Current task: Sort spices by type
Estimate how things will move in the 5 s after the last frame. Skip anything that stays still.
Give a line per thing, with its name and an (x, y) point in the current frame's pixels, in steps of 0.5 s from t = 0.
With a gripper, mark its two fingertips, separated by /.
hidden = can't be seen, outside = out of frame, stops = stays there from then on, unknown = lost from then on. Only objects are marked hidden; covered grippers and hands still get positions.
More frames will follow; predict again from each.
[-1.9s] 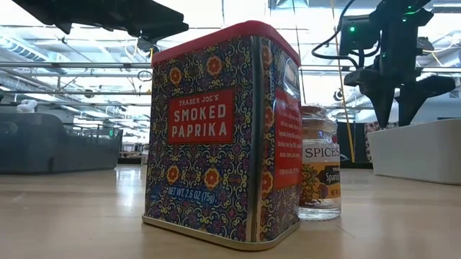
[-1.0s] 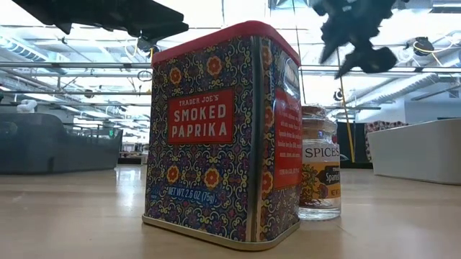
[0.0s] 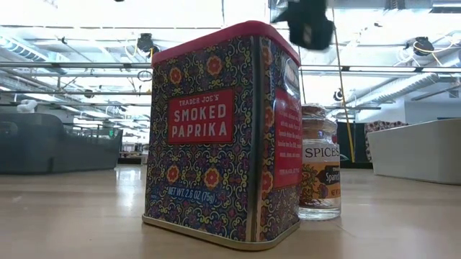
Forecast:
robot's right gripper: outside/(272, 23) outside outside/(240, 37) outside/(250, 31) outside/(373, 25) outside/(284, 26) (234, 40)/(264, 92) (198, 46)/(240, 100) (174, 31)/(223, 93) (172, 38)/(220, 94) (162, 48)/(213, 104)

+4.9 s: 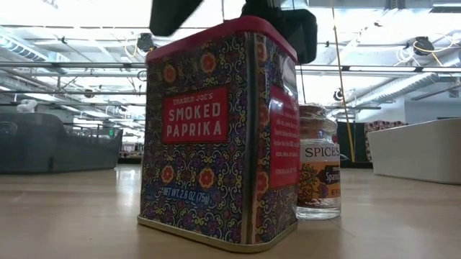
smoked paprika tin with red lid: (220, 135) (223, 136) (210, 111) (199, 81) (225, 28) (243, 62) (240, 85) (238, 107) (235, 128) (234, 141) (234, 144)
robot's right gripper: (167, 51)/(217, 106) (165, 77)/(212, 120) (180, 104)/(218, 135) (147, 56)/(186, 96) (205, 13)/(218, 35) (232, 53)/(236, 63) (225, 62)/(227, 71) (230, 98)/(230, 106) (225, 130)/(225, 135) stops

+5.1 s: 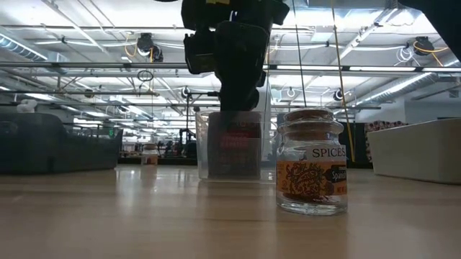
smoked paprika tin with red lid: (234, 144) (225, 145) stops
robot's left gripper: outside outside outside outside outside (178, 14)/(167, 1) stops
robot's right gripper: (223, 129)/(225, 138) (219, 100)/(222, 110) (232, 76)/(234, 87) (276, 18)/(276, 31) outside outside outside outside outside outside outside

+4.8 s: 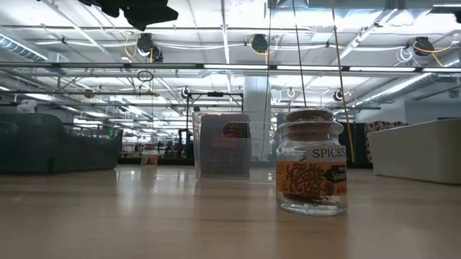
smoked paprika tin with red lid: hidden hidden hidden hidden hidden (425, 79) (359, 80) (291, 91) (260, 108) (263, 122) (266, 136)
robot's left gripper: (178, 14)/(167, 1) (178, 14)/(168, 1) (178, 14)/(168, 1) (178, 14)/(167, 1) (178, 14)/(168, 1) (178, 14)/(168, 1) (178, 14)/(168, 1) (178, 14)/(168, 1) (180, 22)/(170, 11) stops
robot's right gripper: outside outside outside outside outside outside (353, 59)/(361, 69) (289, 67)/(293, 77) (262, 94)/(266, 102) (250, 113)/(252, 117) (242, 112)/(243, 117)

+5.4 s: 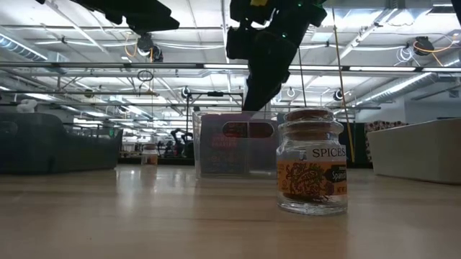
smoked paprika tin with red lid: (268, 147) (269, 147) (269, 147) (268, 147) (256, 147) (236, 147) (230, 147) stops
robot's left gripper: (180, 25)/(171, 14) (180, 25)/(171, 14) (179, 27)/(170, 17) (179, 28)/(170, 17) (179, 28)/(170, 17) (179, 28)/(170, 18) (179, 28)/(170, 18) (178, 29)/(170, 17) outside outside outside
robot's right gripper: (243, 114)/(244, 119) (239, 107)/(240, 113) (266, 105)/(267, 107) (290, 126)/(290, 126) (277, 126)/(277, 126) (261, 132)/(261, 132) (255, 128)/(255, 128) (258, 99)/(258, 99) (278, 3)/(278, 3) outside outside

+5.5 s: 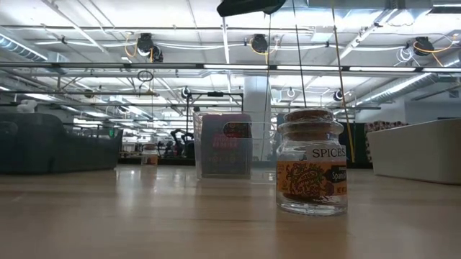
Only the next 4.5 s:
robot's left gripper: outside outside outside outside outside outside outside outside outside (26, 56)/outside

